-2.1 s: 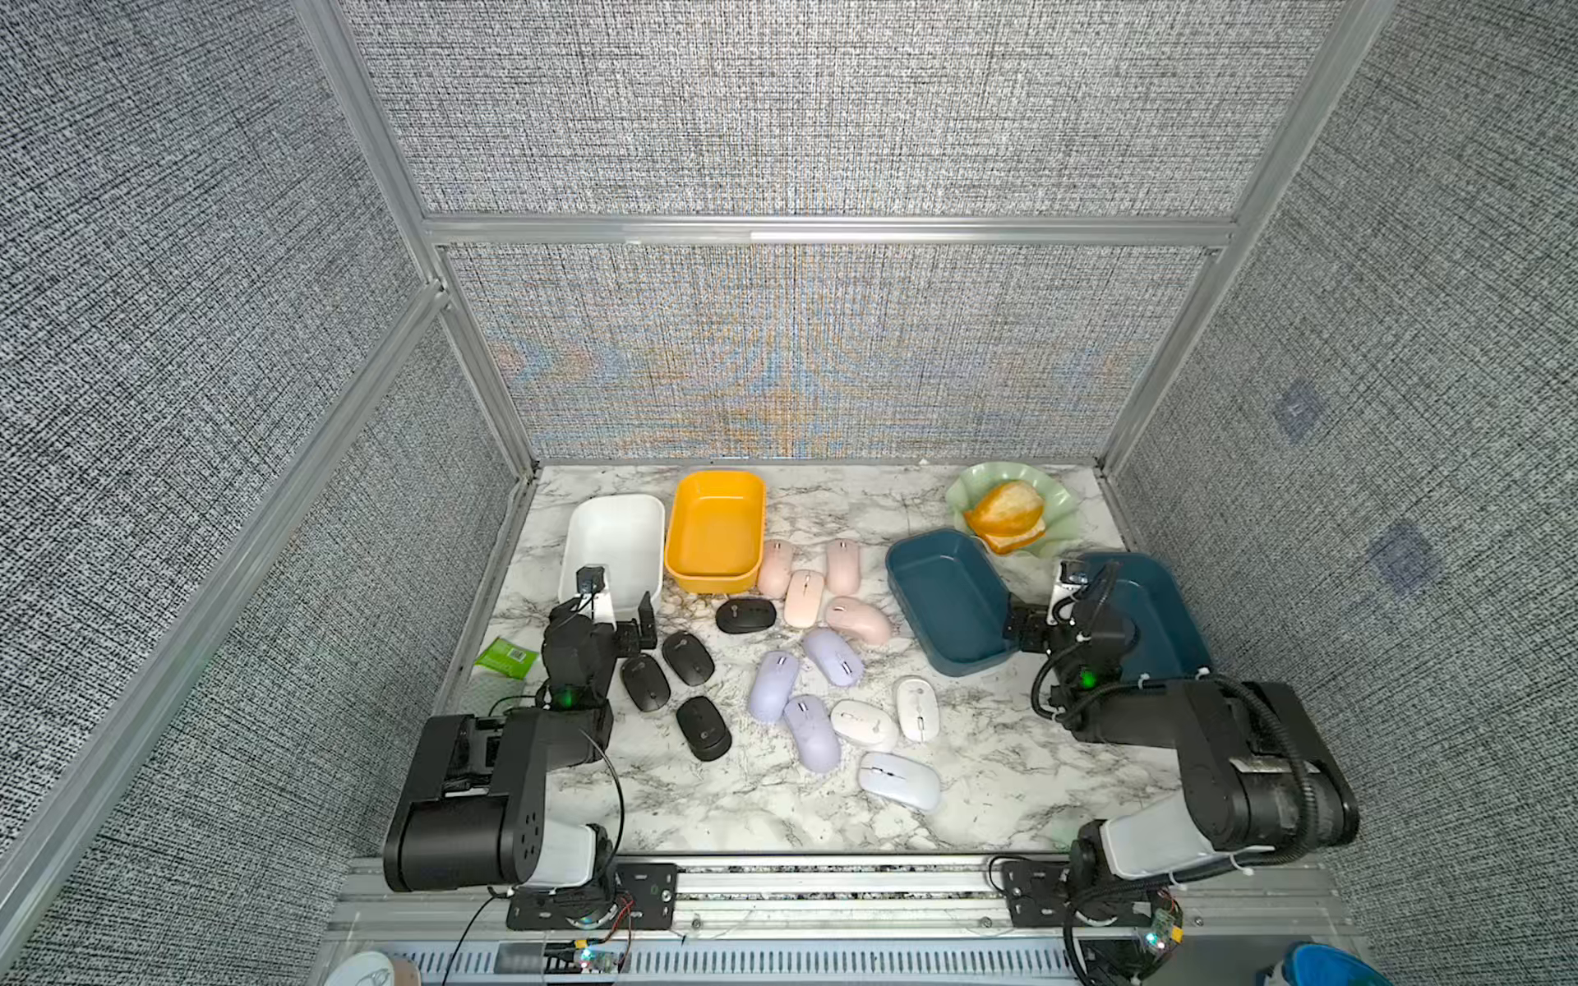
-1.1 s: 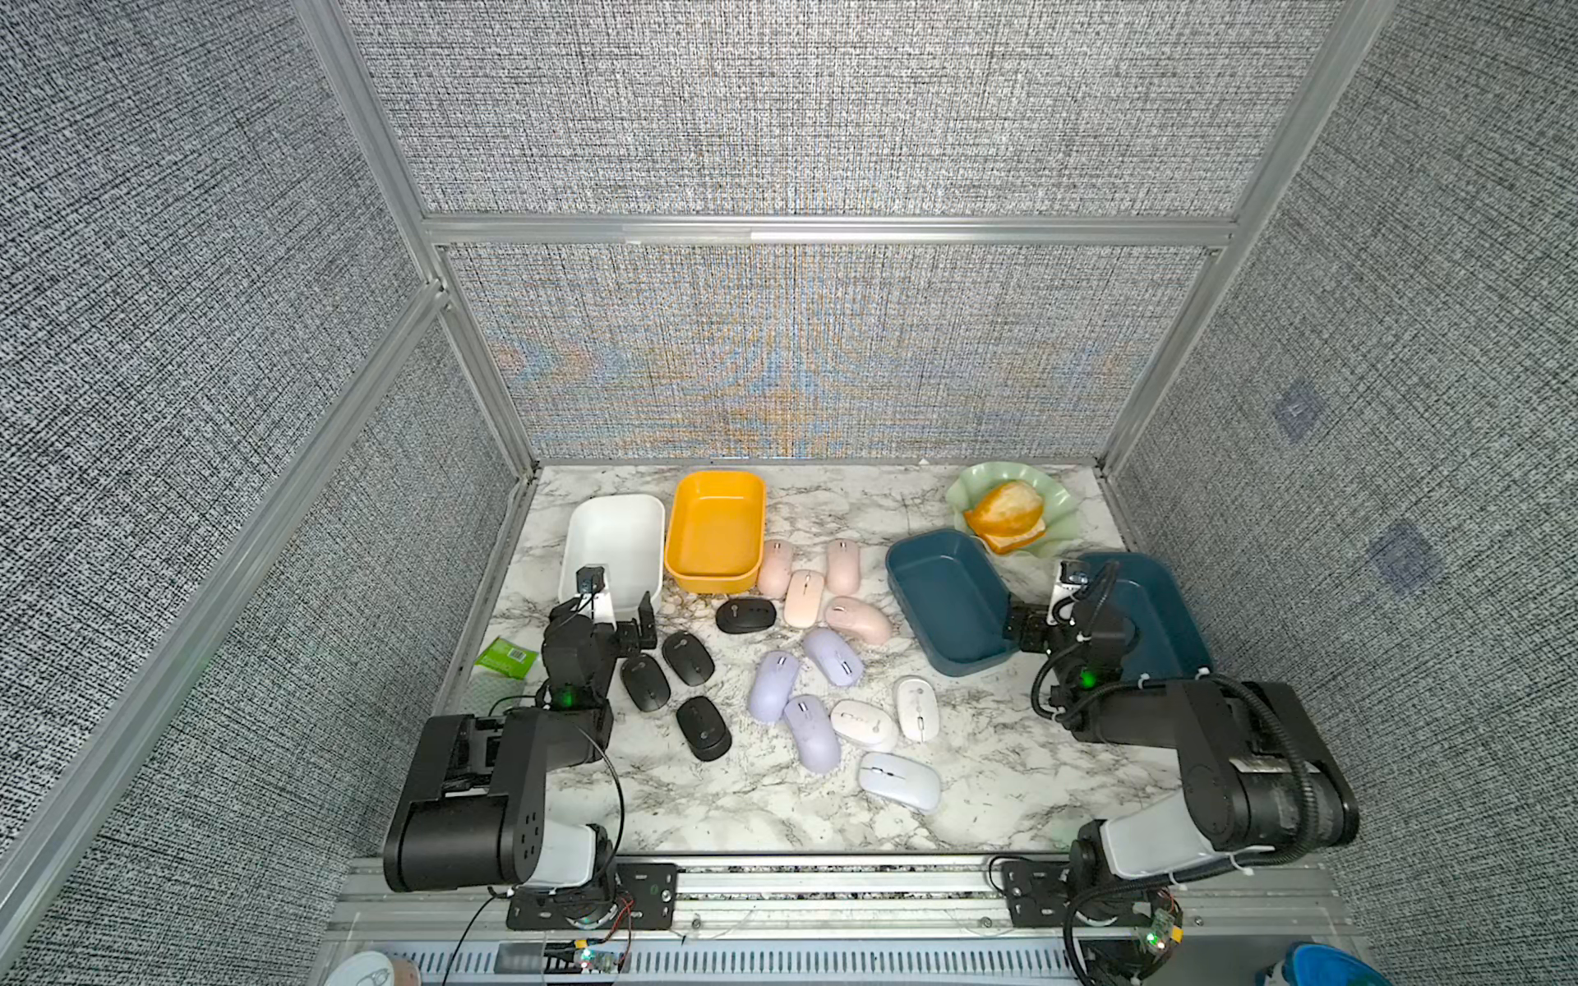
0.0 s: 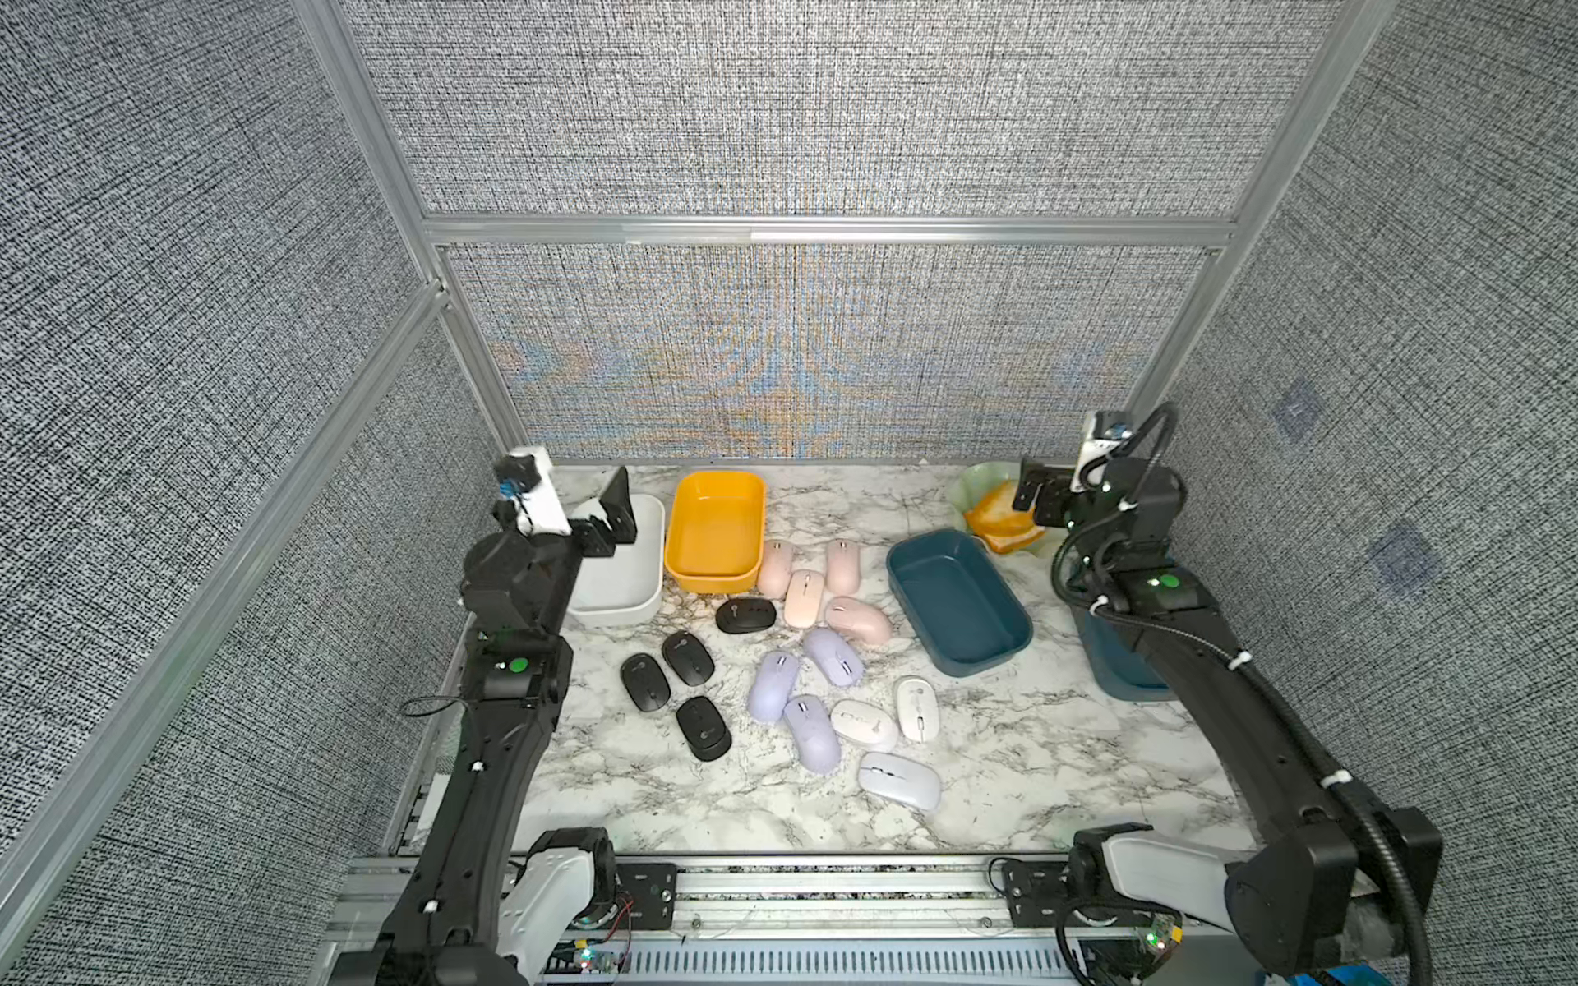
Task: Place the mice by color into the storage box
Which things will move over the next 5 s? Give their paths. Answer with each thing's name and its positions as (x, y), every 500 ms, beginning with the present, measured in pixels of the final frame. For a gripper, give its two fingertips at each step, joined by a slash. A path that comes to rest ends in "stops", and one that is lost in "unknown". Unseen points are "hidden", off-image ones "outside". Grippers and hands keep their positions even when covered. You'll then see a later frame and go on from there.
dark teal storage box: (1137, 624) (1135, 624) (1131, 624) (1110, 627) (1077, 631) stops
pink mouse: (856, 619) (856, 619) (856, 619) (856, 619) (856, 619) (857, 620) (857, 621) (861, 623) (865, 627) (877, 620) (906, 598)
robot's left gripper: (546, 471)/(620, 468) (613, 459)/(654, 442) (702, 515)/(738, 510) (708, 517)/(744, 513) (710, 520)/(745, 516) (701, 518)/(739, 513) (635, 527)/(682, 508) (638, 526)/(684, 507) (642, 529)/(687, 511) (648, 528)/(692, 511) (664, 530)/(706, 515)
robot's right gripper: (1022, 462)/(1093, 468) (1061, 535)/(1107, 551) (1059, 585)/(1097, 596) (1037, 601)/(1056, 606) (1006, 610)/(1024, 615) (937, 596)/(957, 597) (847, 636)/(879, 620) (848, 624)/(879, 602) (843, 623)/(873, 601) (837, 627)/(865, 611) (850, 582)/(880, 569)

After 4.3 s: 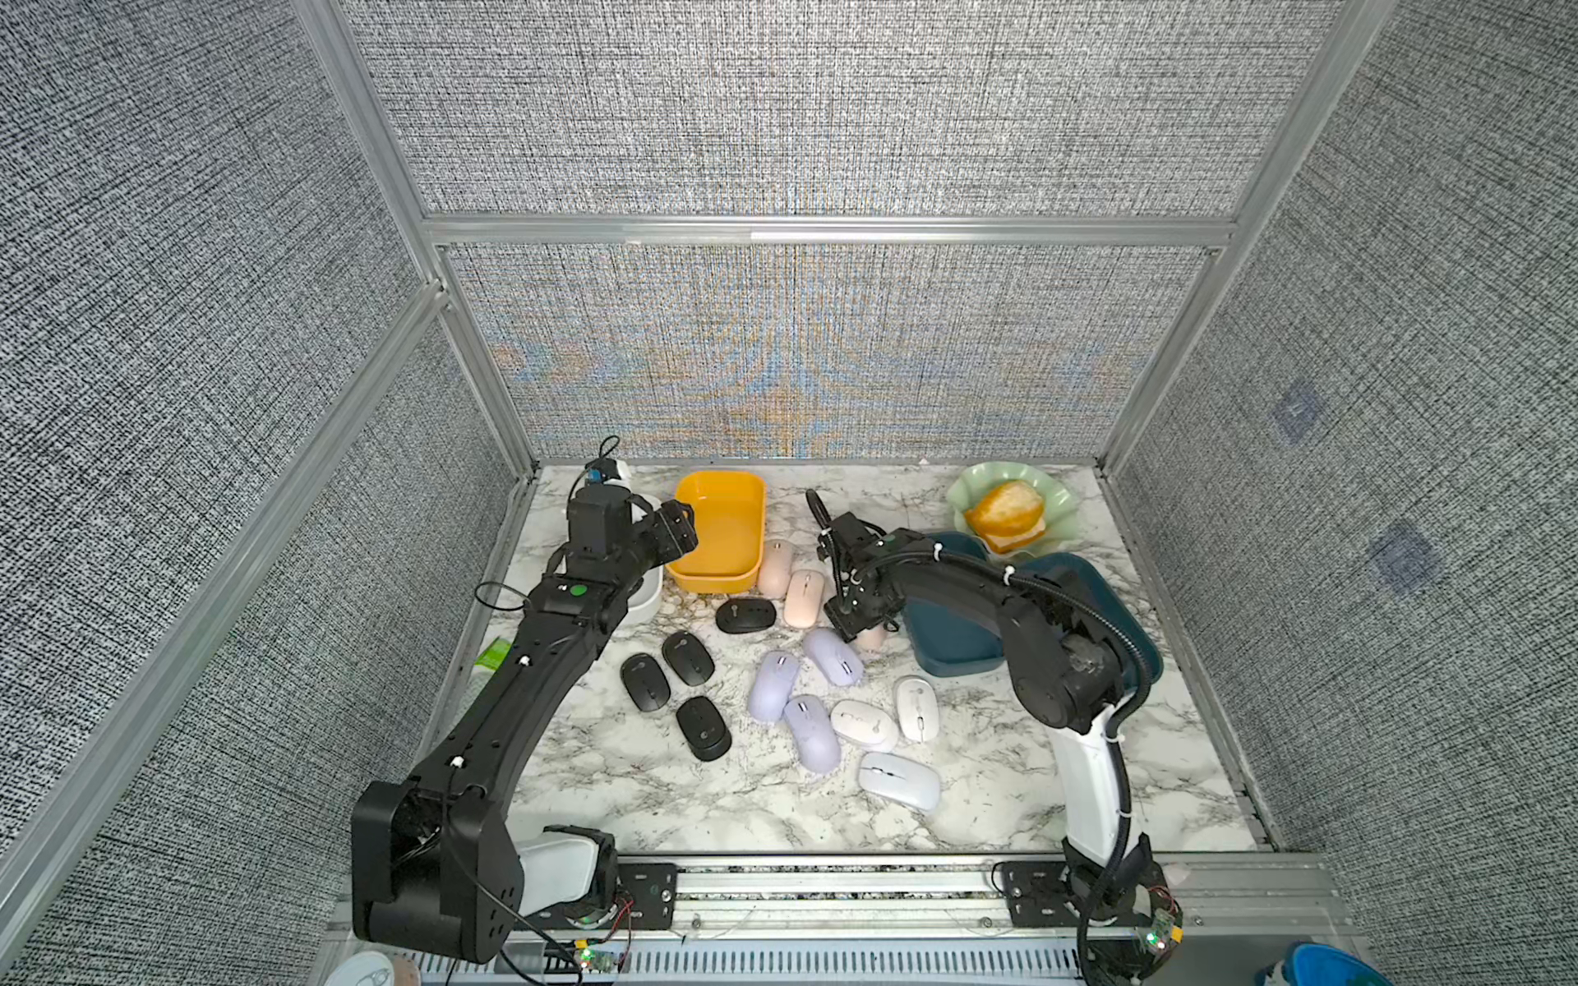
pink mouse: (865, 629) (894, 607) (923, 585) stops
pink mouse: hidden hidden (843, 564) (843, 564) (843, 564) (843, 564) (843, 564) (843, 564) (844, 563) (846, 560) (890, 542)
robot's left gripper: (646, 527)/(690, 510) (649, 528)/(693, 511) (718, 542)/(751, 530) (759, 549)/(790, 542) (757, 548)/(789, 542) (755, 548)/(787, 541) (720, 531)/(761, 524) (679, 526)/(728, 516) (695, 532)/(741, 522) (702, 534)/(746, 523) (716, 537)/(758, 528)
robot's right gripper: (840, 631)/(871, 613) (837, 605)/(865, 590) (908, 562)/(940, 554) (912, 579)/(943, 573) (906, 585)/(936, 579) (904, 573)/(939, 567) (859, 558)/(896, 549) (827, 552)/(867, 546) (828, 561)/(864, 558) (828, 550)/(859, 546) (870, 532)/(902, 525)

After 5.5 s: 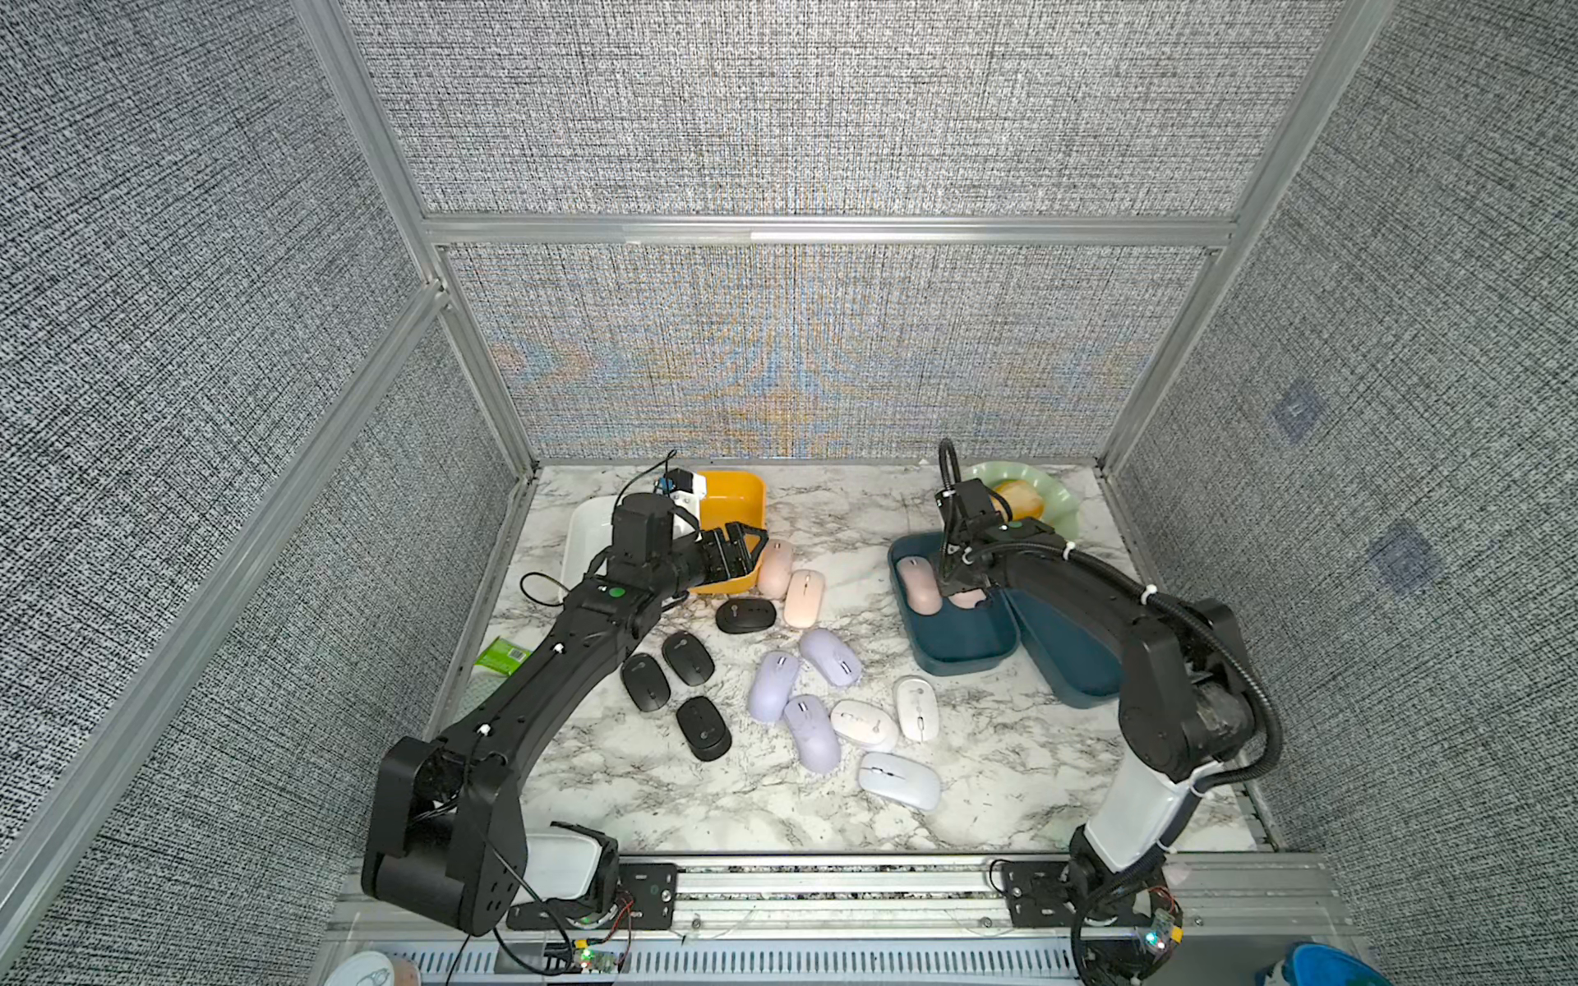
dark teal storage box: (952, 604) (952, 604) (952, 604) (952, 604) (954, 604) (952, 602) (928, 586) (895, 557) stops
pink mouse: (920, 587) (918, 587) (917, 587) (915, 587) hidden hidden hidden hidden hidden hidden (868, 540)
pink mouse: (964, 582) (963, 583) (962, 584) (957, 590) hidden hidden hidden hidden (905, 545) stops
robot's left gripper: (726, 545)/(766, 535) (726, 544)/(766, 535) (727, 545)/(766, 536) (728, 545)/(768, 537) (717, 537)/(759, 528) (714, 538)/(756, 529) (715, 536)/(757, 527) (714, 536)/(757, 527) (677, 536)/(728, 521) (632, 530)/(684, 506) (640, 539)/(688, 515)
robot's right gripper: (944, 576)/(976, 568) (943, 581)/(972, 571) (939, 582)/(970, 571) (935, 577)/(970, 565) (899, 586)/(933, 572) (901, 625)/(926, 616) (883, 609)/(888, 607) (851, 568)/(856, 567) (804, 557)/(849, 547) (785, 577)/(824, 567) (785, 596)/(827, 588)

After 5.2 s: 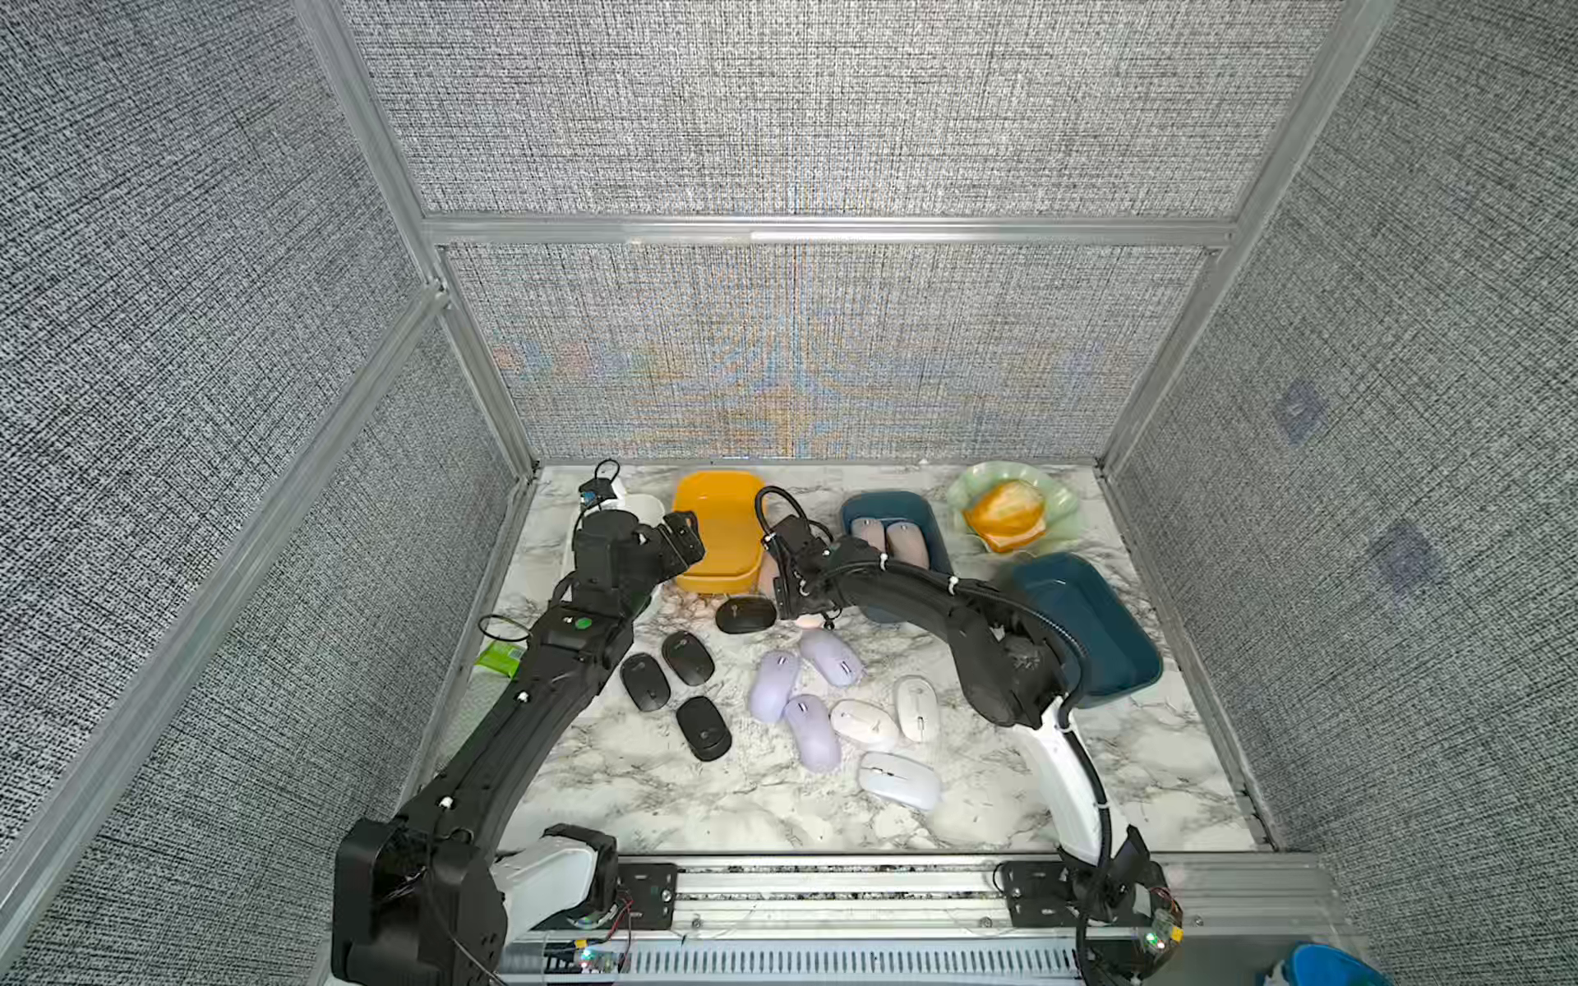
light peach mouse: (806, 601) (815, 597) (863, 575) (891, 567) (888, 578) (881, 579) stops
robot's left gripper: (645, 539)/(692, 516) (652, 538)/(698, 516) (659, 540)/(704, 519) (668, 540)/(712, 520) (673, 540)/(715, 521) (674, 540)/(716, 521) (677, 539)/(718, 521) (682, 540)/(723, 522) (683, 541)/(724, 522) (670, 538)/(713, 518) (645, 537)/(691, 514)
robot's right gripper: (791, 600)/(829, 592) (792, 590)/(824, 583) (815, 557)/(847, 550) (877, 572)/(909, 566) (871, 587)/(901, 581) (866, 586)/(900, 583) (864, 577)/(898, 577) (895, 593)/(911, 591) (887, 592)/(901, 590) (850, 562)/(874, 558) (782, 581)/(820, 570)

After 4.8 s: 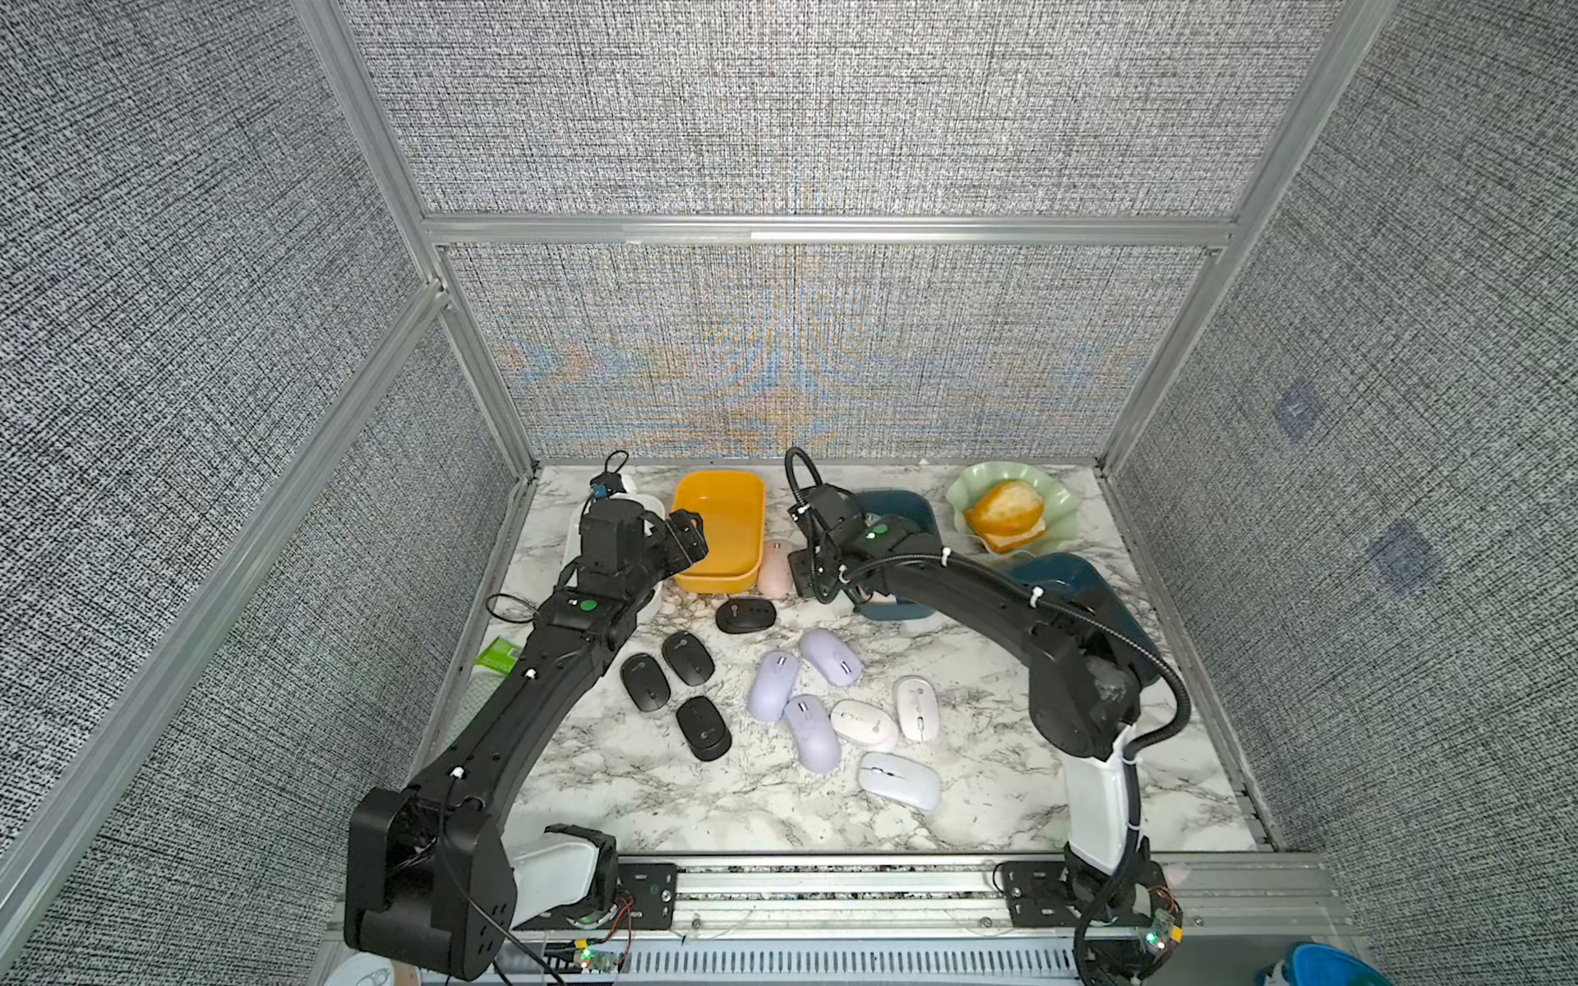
pink mouse: (774, 569) (774, 569) (774, 570) (775, 572) (778, 574) (784, 572) hidden hidden hidden hidden (920, 574)
robot's left gripper: (653, 539)/(698, 518) (642, 541)/(688, 518) (640, 541)/(685, 517) (643, 541)/(687, 518) (647, 543)/(691, 521) (652, 546)/(695, 524) (655, 547)/(697, 525) (662, 543)/(704, 522) (677, 542)/(717, 525) (686, 544)/(725, 527) (691, 543)/(729, 526)
robot's right gripper: (797, 575)/(831, 565) (778, 584)/(817, 572) (777, 579)/(817, 568) (768, 571)/(809, 560) (760, 571)/(802, 561) (774, 568)/(811, 559) (777, 563)/(806, 556) (832, 535)/(864, 530) (906, 567)/(939, 562) (911, 573)/(942, 569) (905, 584)/(936, 579)

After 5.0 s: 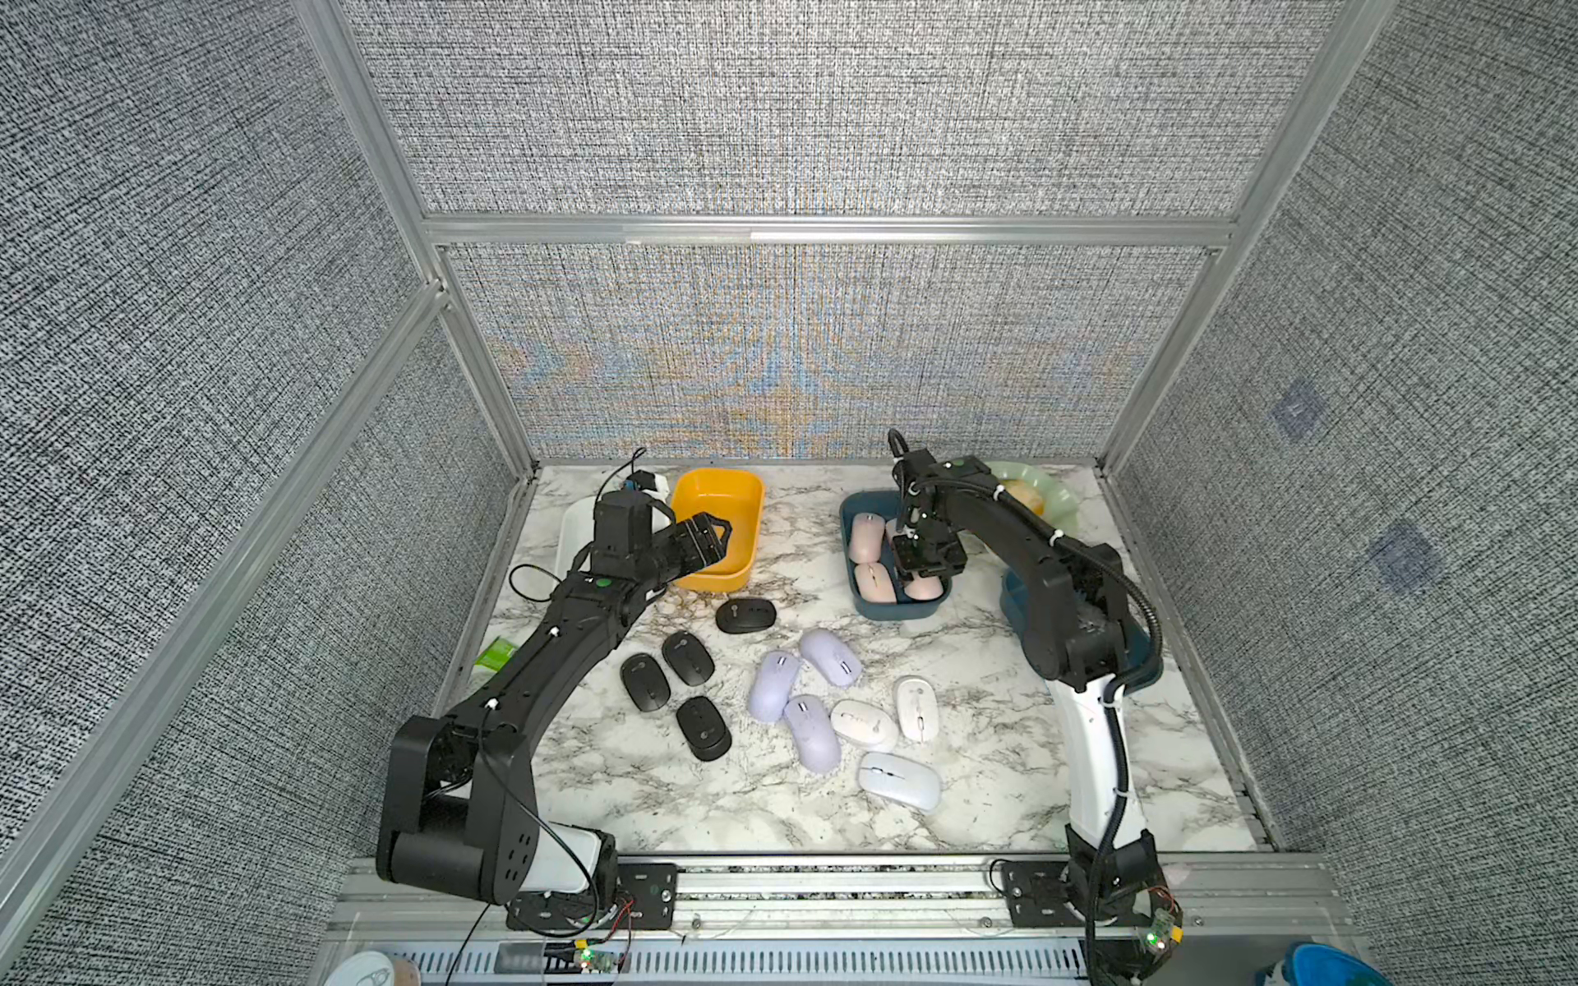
dark teal storage box: (895, 555) (895, 552) (895, 552) (895, 552) (885, 548) (847, 531) (823, 506) stops
pink mouse: (868, 537) (863, 535) (863, 535) (863, 535) (859, 531) (827, 516) (807, 493) stops
pink mouse: (905, 537) (902, 532) (902, 532) (902, 532) (896, 530) (863, 514) (842, 493) stops
light peach mouse: (875, 579) (875, 579) (875, 579) (875, 579) (867, 575) (832, 557) (806, 528) stops
pink mouse: (920, 574) (920, 572) (912, 577) (912, 577) (902, 573) (866, 554) (840, 528) stops
robot's left gripper: (691, 543)/(729, 526) (692, 544)/(729, 527) (693, 544)/(730, 527) (694, 544)/(732, 528) (703, 546)/(740, 530) (696, 543)/(734, 527) (690, 540)/(729, 524) (691, 540)/(730, 524) (719, 544)/(756, 531) (766, 560)/(801, 551) (766, 559)/(801, 550)
robot's right gripper: (905, 584)/(936, 579) (905, 580)/(936, 575) (901, 574)/(937, 567) (934, 560)/(963, 556) (934, 581)/(942, 581) (897, 554)/(900, 555) (866, 526)/(869, 527) (850, 522)/(863, 525) (931, 528)/(970, 533) (991, 600)/(1036, 611) (945, 595)/(981, 601)

